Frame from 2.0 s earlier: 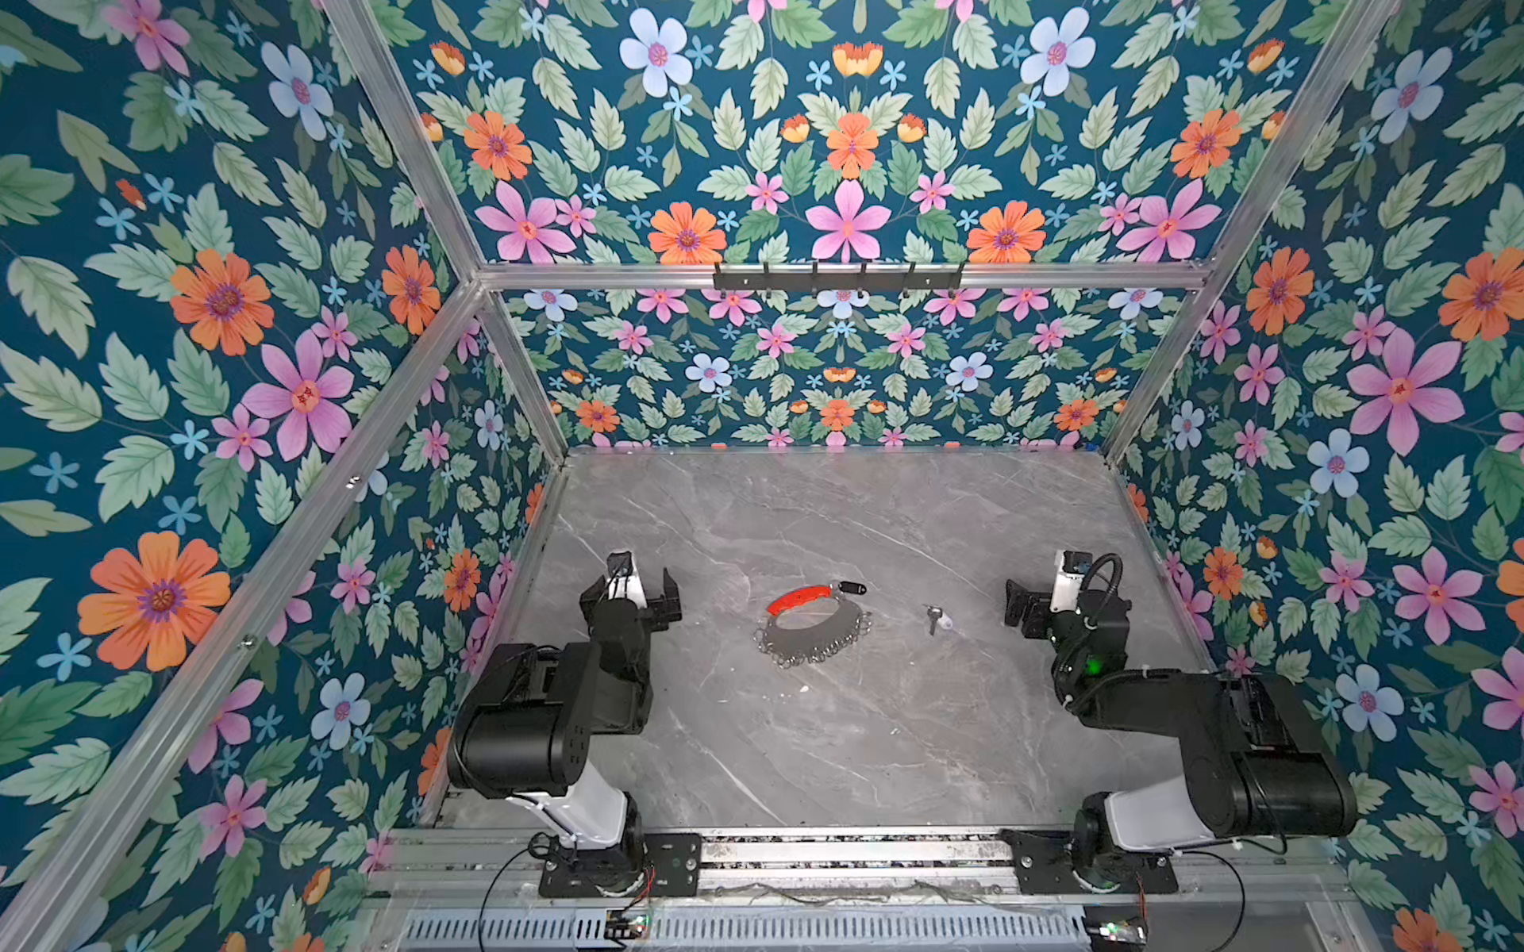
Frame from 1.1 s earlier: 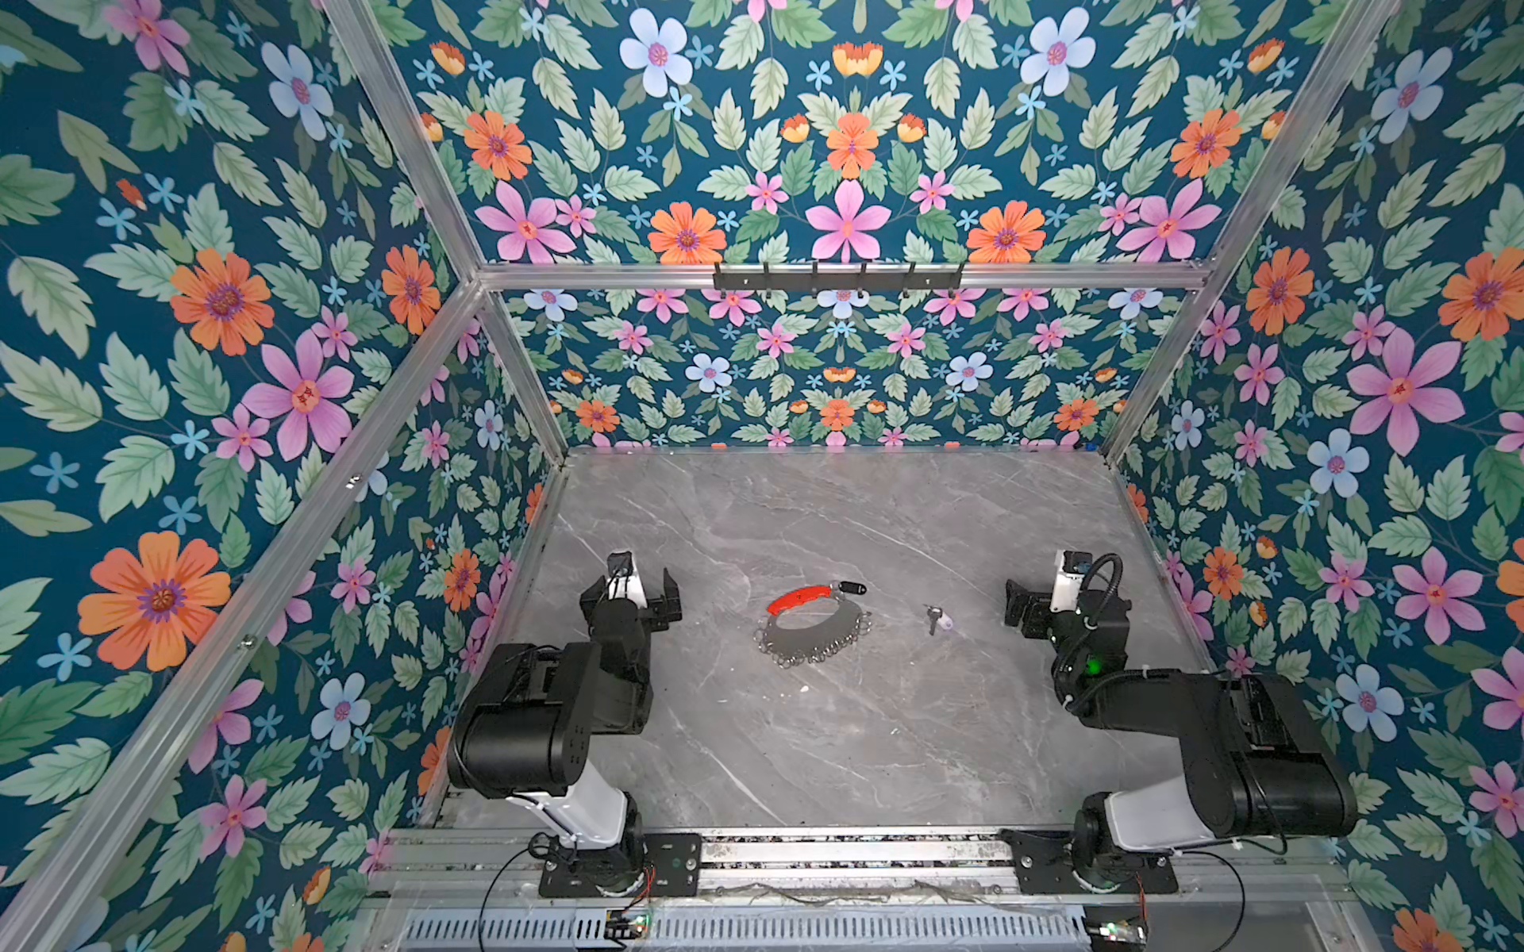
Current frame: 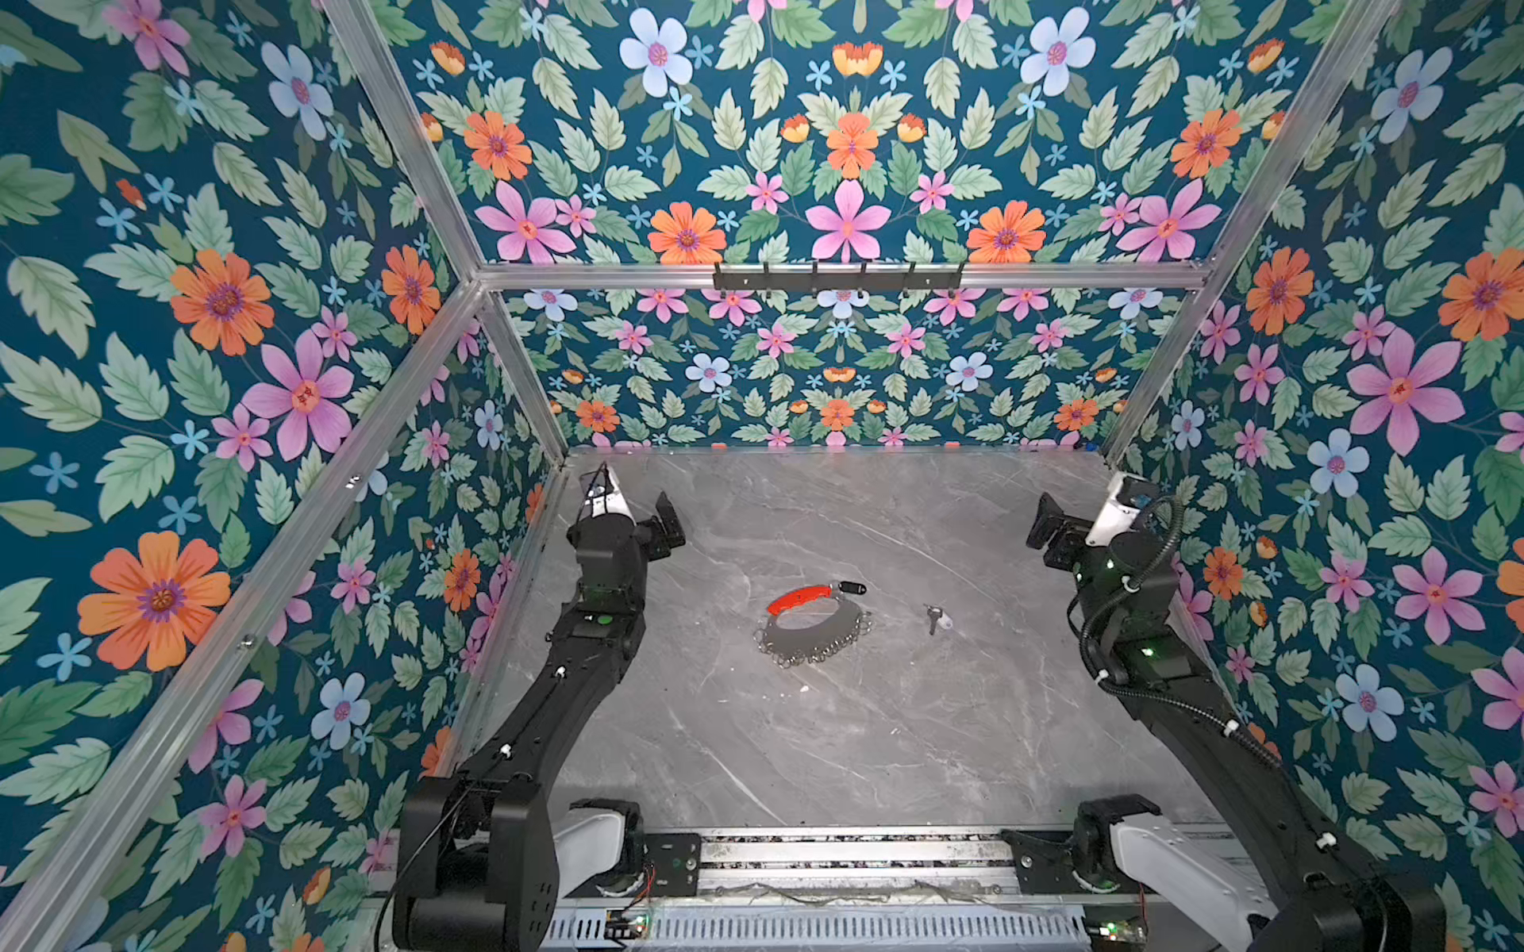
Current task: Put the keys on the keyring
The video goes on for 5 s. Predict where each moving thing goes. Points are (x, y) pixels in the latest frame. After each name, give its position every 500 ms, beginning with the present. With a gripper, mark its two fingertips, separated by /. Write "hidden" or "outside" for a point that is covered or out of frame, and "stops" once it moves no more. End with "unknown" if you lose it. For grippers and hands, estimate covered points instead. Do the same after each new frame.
robot's left gripper: (604, 513)/(665, 500) (629, 525)/(672, 502) (806, 565)/(824, 563) (836, 588)/(846, 586) (836, 594)/(845, 592) (824, 592)/(835, 591) (829, 598)/(838, 595) (836, 595)/(844, 593) (838, 595)/(844, 594) (833, 581)/(833, 581) (813, 580)/(813, 580)
robot's right gripper: (1042, 497)/(1107, 510) (1007, 574)/(1063, 599) (988, 592)/(1018, 604) (984, 585)/(1010, 595) stops

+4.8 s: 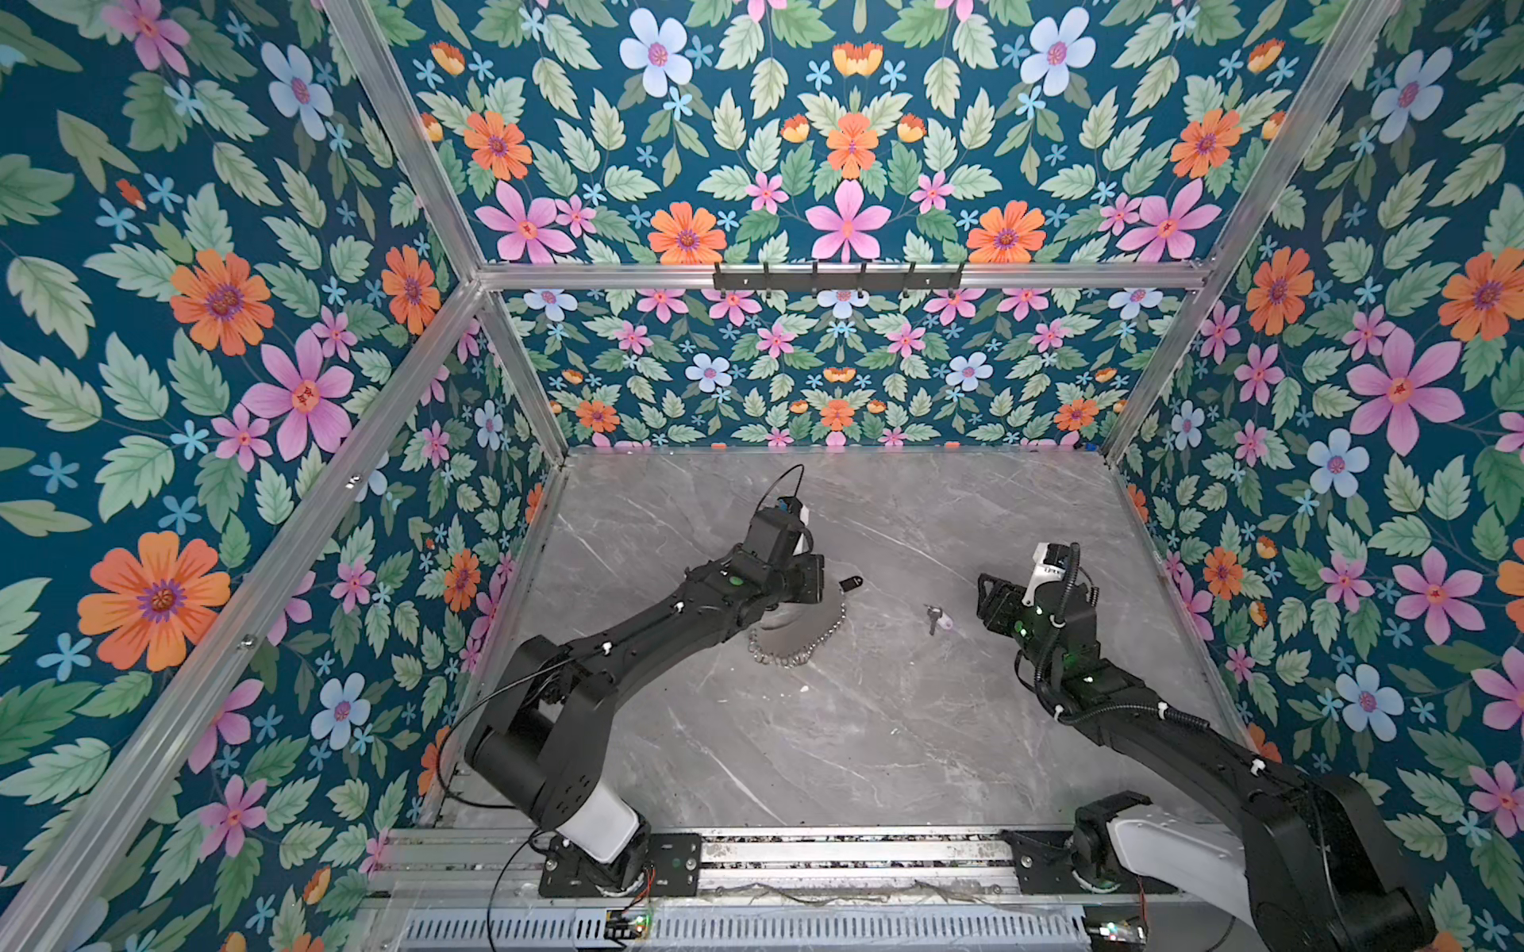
metal keyring plate with red handle: (798, 619) (795, 602) (791, 574) (811, 545) (829, 520) (825, 486) (818, 471) (821, 469) (830, 472) (838, 473) (846, 467)
robot's left gripper: (819, 575)/(819, 575) (795, 582)/(795, 582) (809, 541)/(809, 541) (828, 519)/(828, 519) (820, 483)/(820, 483) (813, 455)/(813, 455) (812, 427)/(812, 427) (822, 427)/(822, 427) (836, 428)/(836, 428) stops
robot's right gripper: (980, 580)/(1010, 590) (971, 569)/(1000, 577) (923, 563)/(949, 566) (901, 495)/(916, 496) (869, 438)/(878, 439) (851, 431)/(858, 432) (838, 445)/(843, 446) (846, 442)/(851, 443) (861, 417)/(868, 419) (849, 424)/(853, 426) (844, 422)/(844, 422)

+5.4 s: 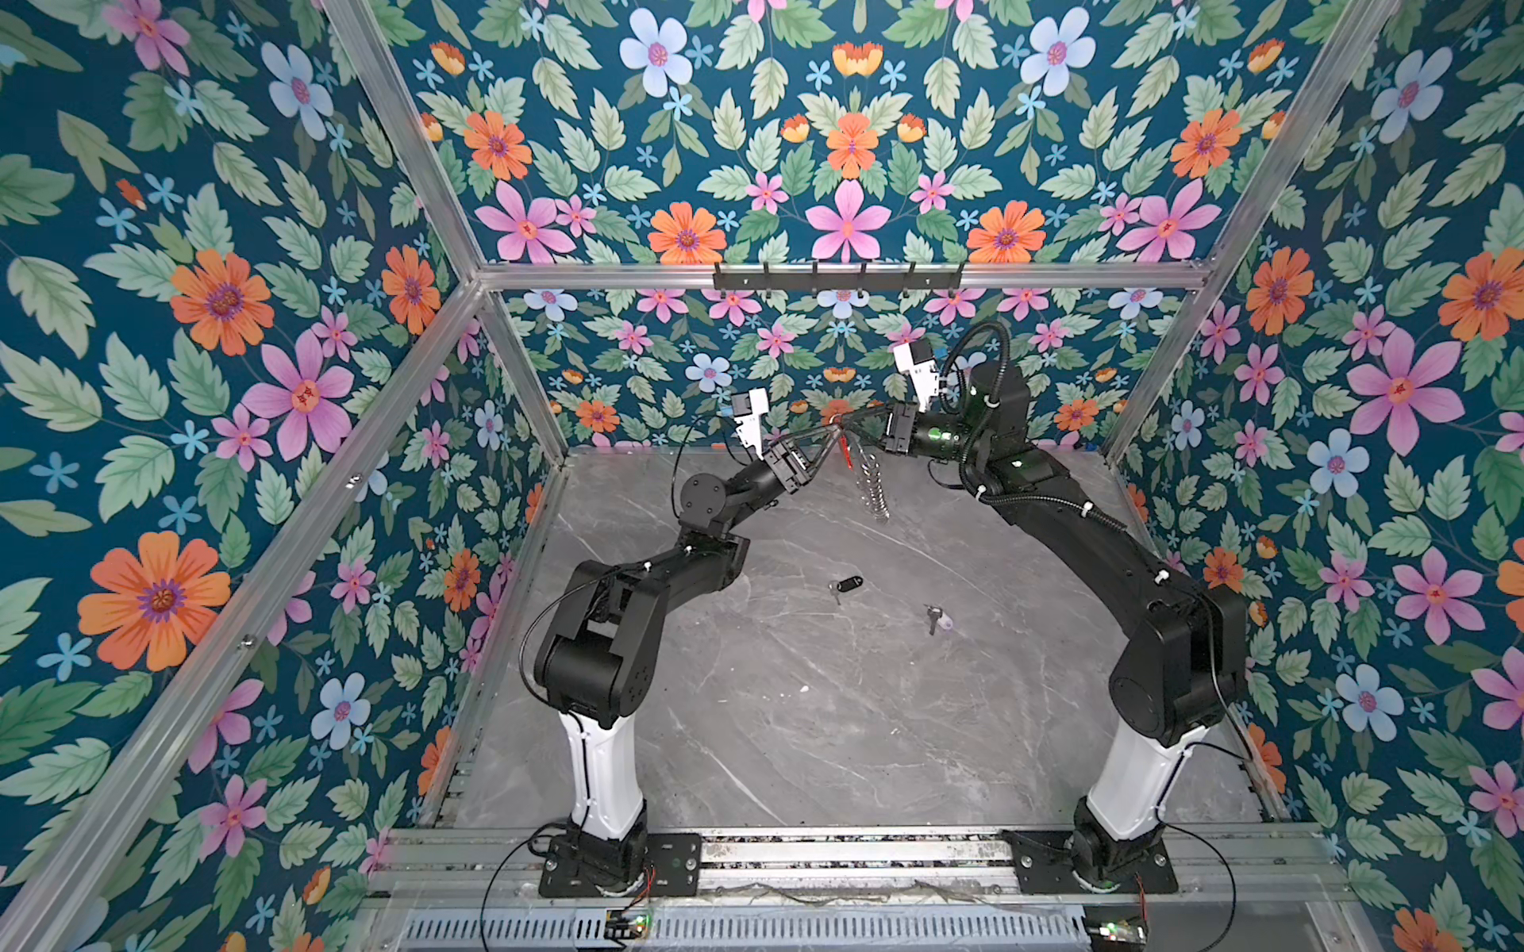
metal keyring plate with red handle: (862, 474) (836, 456) (859, 475) (872, 494) (859, 504) (851, 511) (849, 516) (840, 515) (838, 509) (840, 509) (832, 491)
robot's left gripper: (835, 425)/(836, 426) (800, 423)/(802, 423) (814, 429)/(819, 433) (818, 455)/(823, 462) (839, 460)/(843, 470) (843, 468)/(846, 478) (833, 461)/(836, 471) (836, 463)/(839, 473) (842, 472)/(842, 472) (840, 470)/(840, 470) (827, 451)/(827, 451)
robot's right gripper: (844, 418)/(844, 418) (848, 418)/(848, 418) (857, 424)/(857, 424) (865, 458)/(865, 458) (858, 473)/(859, 473) (854, 466)/(854, 466) (851, 469)/(851, 469) (844, 471)/(844, 471) (844, 469)/(844, 469) (846, 467)/(846, 466) (862, 437)/(874, 432)

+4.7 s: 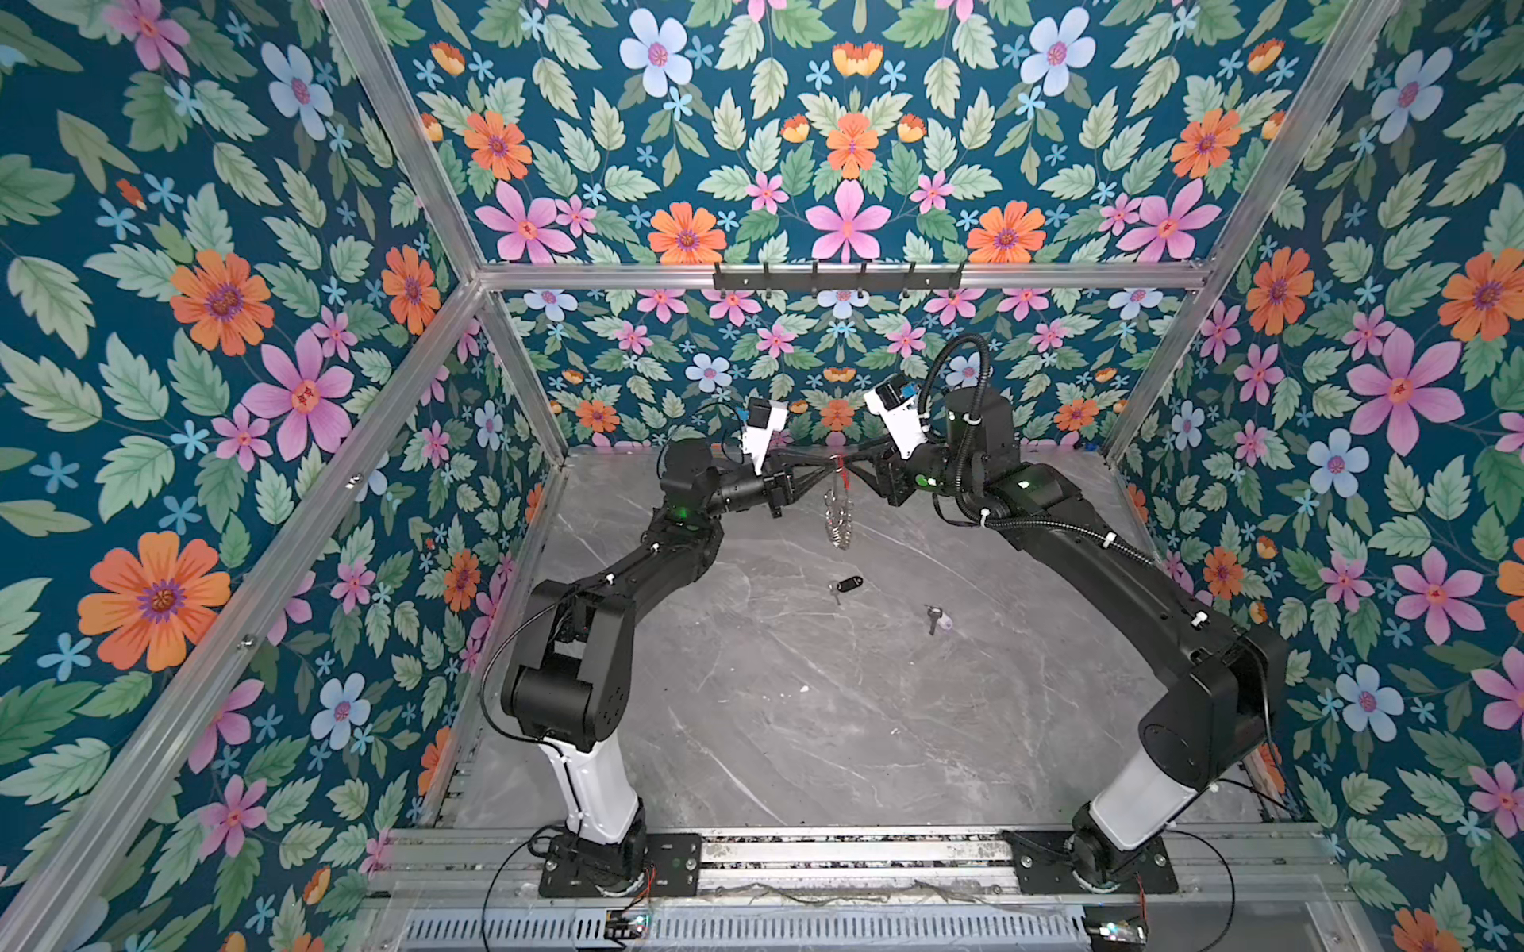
metal keyring plate with red handle: (838, 502) (829, 483) (814, 474) (808, 473) (802, 472) (794, 473) (785, 479) stops
robot's left gripper: (835, 464)/(835, 464) (820, 444)/(820, 444) (817, 432)/(817, 432) (813, 425)/(813, 425) (805, 427)/(805, 427) (798, 430)/(798, 430) (781, 441)/(781, 441) stops
robot's right gripper: (845, 461)/(858, 450) (856, 443)/(866, 441) (837, 445)/(845, 444) (830, 445)/(836, 444) (833, 440)/(838, 440) (840, 442)/(846, 442) (864, 542)/(875, 541) (847, 579)/(862, 578) (829, 578)/(845, 571) (829, 587)/(844, 579) (849, 575)/(850, 574)

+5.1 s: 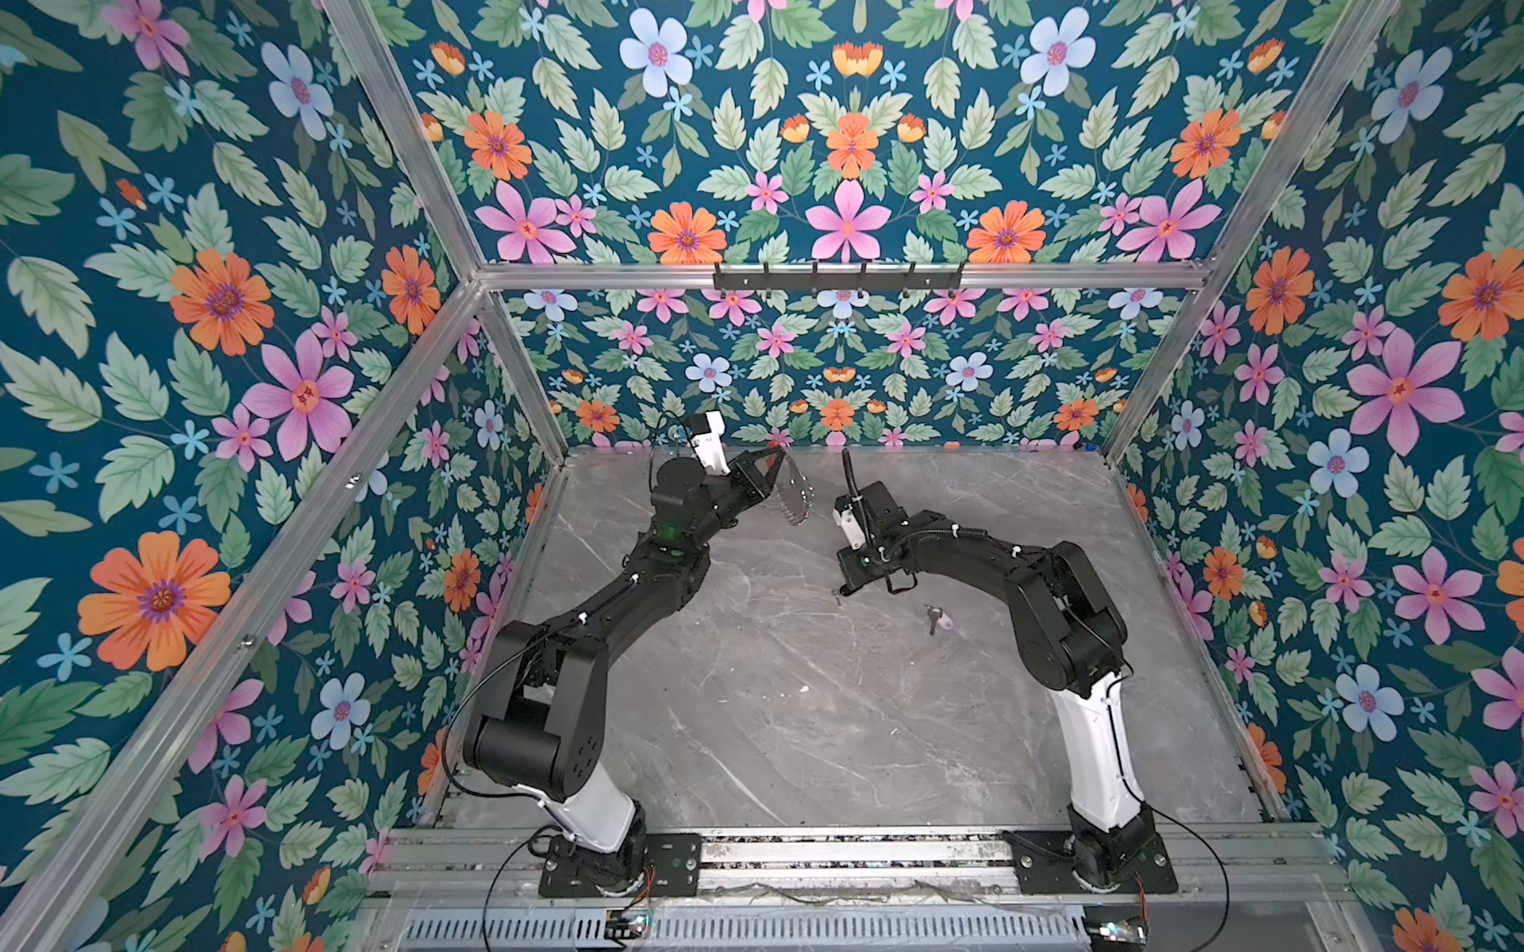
metal keyring plate with red handle: (786, 486) (783, 493) (788, 490) (791, 493) (785, 493) (779, 492) (783, 491) (782, 490) (785, 492) (792, 487) (819, 484)
key with black tag: (848, 588) (848, 588) (848, 590) (848, 590) (848, 590) (848, 590) (848, 590) (848, 590) (855, 569) (872, 518) (860, 487)
robot's left gripper: (781, 450)/(781, 450) (782, 453)/(782, 453) (783, 456)/(783, 456) (783, 460)/(783, 460) (779, 457)/(779, 457) (780, 456)/(780, 456) (780, 454)/(780, 454) (778, 452)/(778, 452) (777, 458)/(777, 458) (791, 446)/(791, 446) (819, 440)/(819, 440)
robot's right gripper: (852, 570)/(852, 570) (839, 575)/(849, 572) (831, 591)/(843, 586) (847, 579)/(858, 584) (839, 580)/(847, 592) (840, 585)/(847, 596) (840, 588)/(846, 598) (841, 588)/(845, 594) (850, 576)/(851, 577) (900, 496)/(901, 496) (875, 472)/(875, 472)

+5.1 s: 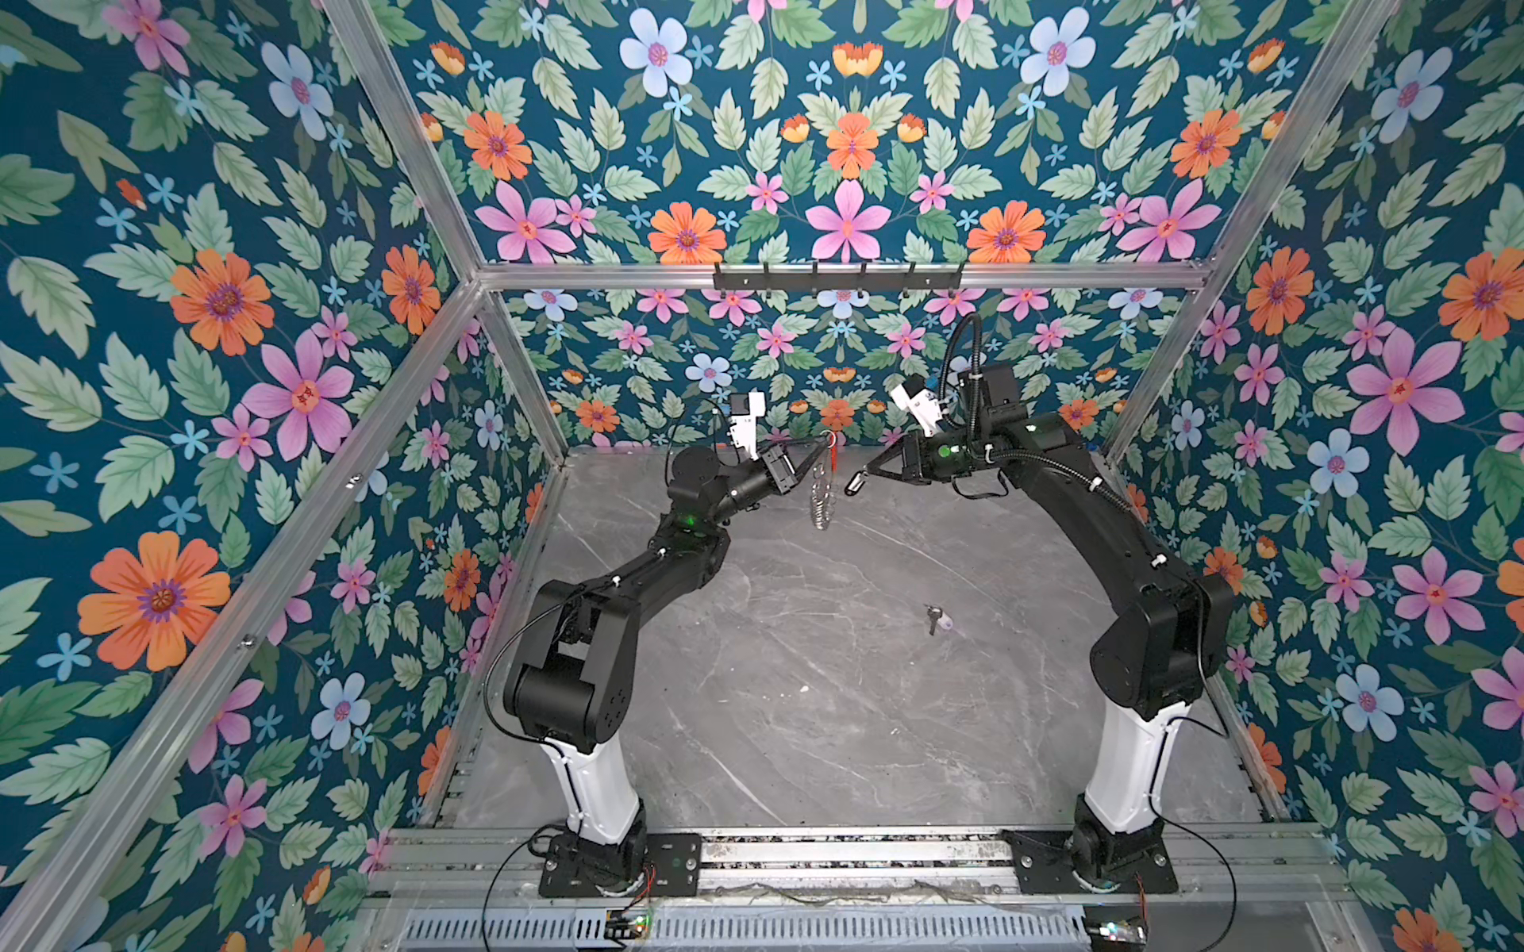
metal keyring plate with red handle: (824, 483) (833, 490) (843, 479) (841, 482) (828, 490) (832, 483) (847, 489) (832, 486) (833, 487) (831, 486) (853, 495)
robot's right gripper: (870, 468)/(870, 468) (862, 450)/(862, 450) (851, 439)/(851, 439) (845, 439)/(845, 439) (848, 442)/(848, 442) (848, 450)/(848, 450) (862, 452)/(862, 452) (861, 450)/(861, 450) (861, 446)/(861, 446) (862, 445)/(862, 445) (852, 437)/(852, 437)

